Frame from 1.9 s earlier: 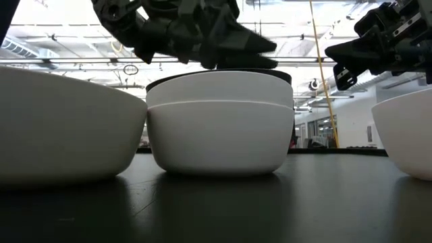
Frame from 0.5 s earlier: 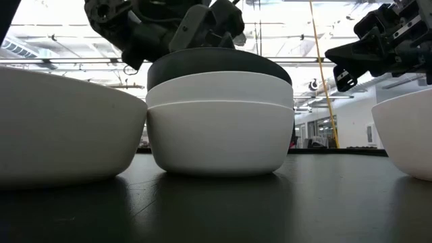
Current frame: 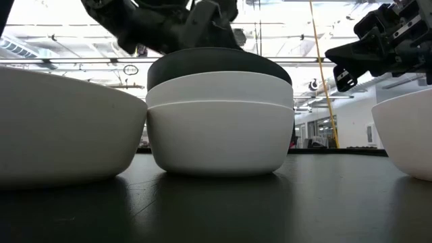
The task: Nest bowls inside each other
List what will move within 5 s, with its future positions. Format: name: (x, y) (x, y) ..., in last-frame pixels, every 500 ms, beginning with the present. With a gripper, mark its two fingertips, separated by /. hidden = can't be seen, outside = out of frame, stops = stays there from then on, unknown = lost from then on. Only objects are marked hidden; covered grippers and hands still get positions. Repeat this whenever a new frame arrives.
left gripper: (252, 59)/(248, 70) (206, 32)/(210, 47) (196, 32)/(200, 47) (180, 47)/(180, 62) (174, 69)/(173, 82) (172, 79)/(170, 89) (178, 71)/(174, 79) (172, 51)/(168, 57) (149, 15)/(146, 16) (138, 2)/(135, 4) (132, 6)/(130, 9)
right gripper: (325, 52)/(327, 55) (325, 51)/(327, 54) (325, 48)/(327, 51) (325, 48)/(327, 51) (325, 45)/(327, 49) (325, 43)/(327, 46) (327, 41)/(329, 44) (323, 42)/(326, 45) (313, 48)/(316, 51) (294, 37)/(297, 40) (273, 30)/(276, 33)

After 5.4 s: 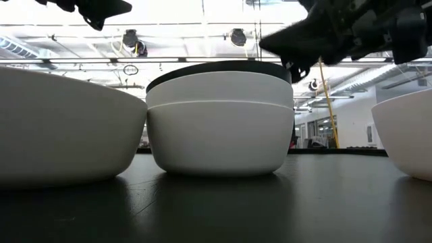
left gripper: (132, 6)/(130, 9) (130, 4)/(128, 7) (126, 1)/(140, 19) (139, 33)/(149, 49) (150, 58)/(158, 71) (156, 69)/(159, 81) (159, 78)/(161, 88) (159, 77)/(160, 87) (158, 75)/(160, 86) (156, 70)/(158, 82) (145, 51)/(153, 65)
right gripper: (259, 43)/(262, 47) (258, 59)/(261, 63) (258, 59)/(261, 63) (266, 64)/(268, 69) (269, 66)/(272, 72) (272, 70)/(274, 75) (273, 70)/(275, 75) (273, 70)/(276, 75) (274, 71)/(276, 76) (276, 68)/(278, 73) (283, 52)/(287, 56)

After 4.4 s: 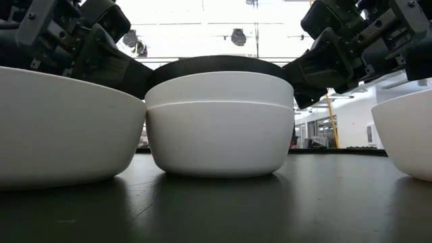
left gripper: (158, 74)/(159, 85) (148, 55)/(154, 68) (137, 35)/(149, 51) (105, 22)/(121, 41) (82, 30)/(99, 46) (87, 53)/(93, 60) (106, 63)/(105, 66) (111, 49)/(114, 54) (106, 30)/(111, 36) (98, 11)/(103, 17) (90, 1)/(95, 5)
right gripper: (274, 71)/(277, 76) (282, 55)/(285, 60) (290, 39)/(293, 43) (317, 26)/(320, 30) (333, 31)/(336, 35) (335, 38)/(338, 42) (326, 38)/(328, 41) (320, 42)/(322, 45) (322, 35)/(325, 38) (330, 17)/(333, 20) (339, 5)/(342, 6)

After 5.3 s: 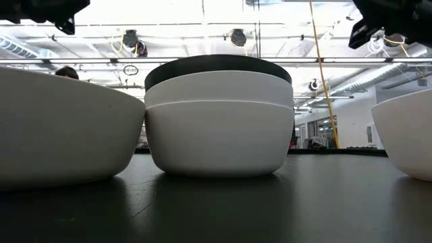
left gripper: (85, 0)/(90, 2) (82, 0)/(86, 0) (92, 11)/(93, 15) (95, 21)/(94, 25) (94, 14)/(93, 18) (101, 38)/(100, 40) (102, 48)/(101, 51) (103, 58)/(103, 61) (105, 65)/(104, 69) stops
right gripper: (346, 0)/(348, 0) (351, 0)/(354, 0) (340, 12)/(342, 15) (333, 24)/(335, 26) (331, 30)/(332, 33) (325, 53)/(327, 56) (328, 53)/(330, 56) (331, 52)/(333, 55) (336, 49)/(338, 52) (343, 43)/(345, 46) (352, 34)/(355, 40)

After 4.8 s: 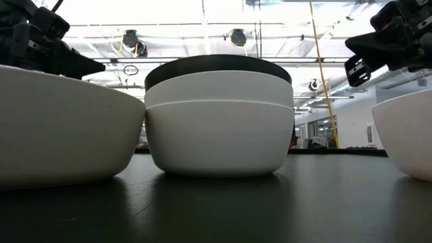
white bowl: (413, 133) (413, 133) (413, 133) (413, 133) (413, 133) (413, 133) (413, 133) (413, 133) (413, 133) (413, 131) (411, 122)
right gripper: (345, 42)/(348, 45) (363, 23)/(365, 32) (379, 10)/(380, 23) (388, 19)/(382, 33) (398, 28)/(385, 42) (422, 56)/(402, 66) (430, 81)/(412, 87) (431, 98)/(418, 101) (431, 108)/(423, 110) (431, 115)/(427, 117) (431, 109)/(429, 110)

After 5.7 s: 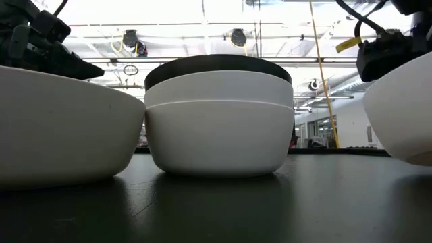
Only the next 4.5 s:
white bowl: (409, 109) (403, 69) (397, 28) (399, 34) (400, 35) (386, 25) (354, 14) (311, 8) (269, 9) (237, 18)
right gripper: (431, 101)/(431, 101) (430, 66)/(425, 63) (428, 30)/(417, 24) (430, 37)/(418, 28) (430, 39)/(417, 30) (411, 30)/(400, 21) (374, 19)/(364, 10) (329, 12)/(319, 4) (288, 14)/(278, 6) (260, 22)/(251, 14)

